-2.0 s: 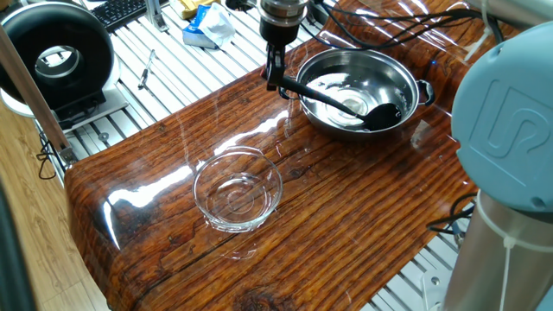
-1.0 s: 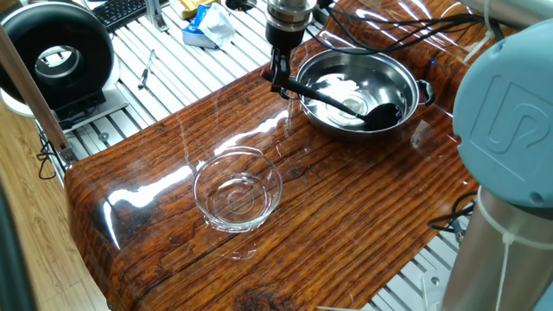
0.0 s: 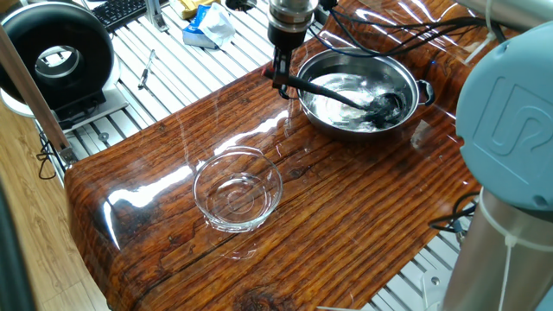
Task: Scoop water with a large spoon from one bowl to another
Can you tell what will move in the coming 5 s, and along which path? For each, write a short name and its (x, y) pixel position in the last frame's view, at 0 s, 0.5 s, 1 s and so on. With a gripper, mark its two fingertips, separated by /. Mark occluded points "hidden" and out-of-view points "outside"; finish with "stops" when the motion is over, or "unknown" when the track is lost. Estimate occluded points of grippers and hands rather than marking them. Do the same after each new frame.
black ladle: (342, 98) (335, 98) (327, 98) (321, 91) (316, 84) (313, 83) (312, 84) (312, 85) stops
gripper: (274, 84)/(274, 84) (270, 80)/(270, 80) (260, 73)/(260, 73) (256, 63)/(256, 63) (254, 55)/(254, 55) (254, 53)/(254, 52) (255, 52)/(255, 51) (256, 52)/(256, 51) (259, 53)/(259, 53) (261, 53)/(261, 53) (256, 57)/(256, 57)

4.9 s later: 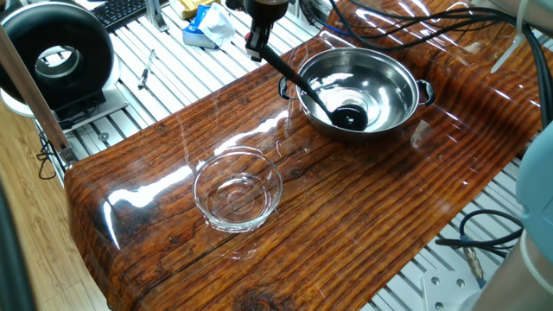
black ladle: (311, 88) (306, 89) (302, 87) (301, 86) (305, 85) (301, 81) (297, 77) stops
gripper: (258, 55)/(258, 55) (251, 58)/(251, 58) (247, 56)/(248, 55) (247, 54)/(247, 54) (251, 53)/(252, 53) (254, 47)/(254, 46) (255, 40)/(255, 40) (256, 38)/(256, 38) (252, 38)/(252, 37) stops

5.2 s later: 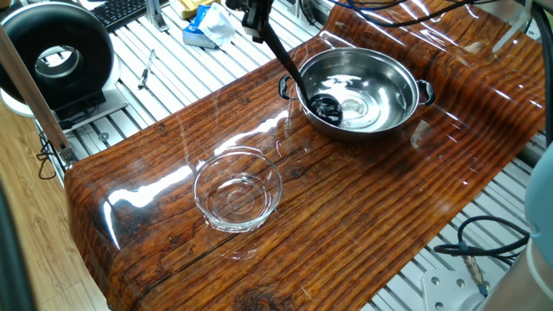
black ladle: (296, 75) (298, 78) (299, 83) (296, 83) (293, 81) (291, 78) (292, 78) (295, 79) (302, 84) stops
gripper: (260, 37)/(260, 36) (259, 42)/(259, 42) (257, 48)/(257, 48) (247, 49)/(247, 48) (242, 49)/(242, 48) (237, 49)/(238, 48) (238, 51)/(238, 50) (241, 53)/(241, 53) (247, 59)/(247, 57) (251, 64)/(251, 61) (250, 68)/(251, 61)

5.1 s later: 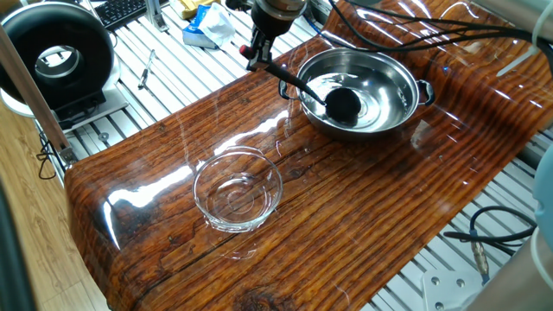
black ladle: (305, 86) (303, 86) (304, 87) (313, 91) (321, 93) stops
gripper: (249, 69)/(250, 61) (247, 71)/(248, 61) (247, 74)/(247, 61) (246, 75)/(247, 62) (248, 76)/(248, 62) (260, 77)/(260, 66) (262, 65)/(262, 65) (257, 58)/(257, 58) (256, 67)/(261, 52) (268, 75)/(269, 55) (269, 81)/(268, 61)

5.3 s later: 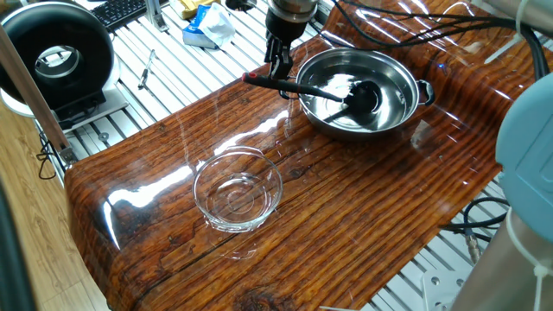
gripper: (269, 84)/(266, 64) (267, 89)/(264, 70) (264, 92)/(261, 74) (262, 92)/(259, 76) (261, 91)/(259, 75) (259, 92)/(258, 76) (261, 94)/(259, 78) (263, 96)/(262, 80) (266, 96)/(265, 82) (267, 93)/(266, 84) (268, 86)/(268, 86)

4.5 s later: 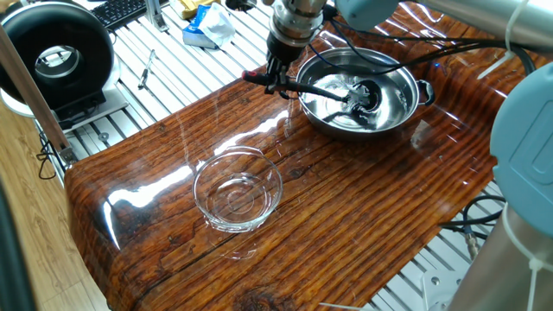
black ladle: (321, 91) (321, 91) (320, 84) (314, 78) (310, 63) (309, 57) (303, 55) (297, 54) (287, 55) (270, 60) (254, 72)
gripper: (267, 93)/(266, 84) (268, 87)/(268, 86) (265, 78)/(265, 77) (260, 65)/(260, 65) (257, 49)/(257, 49) (257, 39)/(257, 39) (251, 32)/(251, 31) (244, 27)/(244, 27) (231, 25)/(232, 25) (212, 28)/(213, 28) (193, 38)/(194, 38)

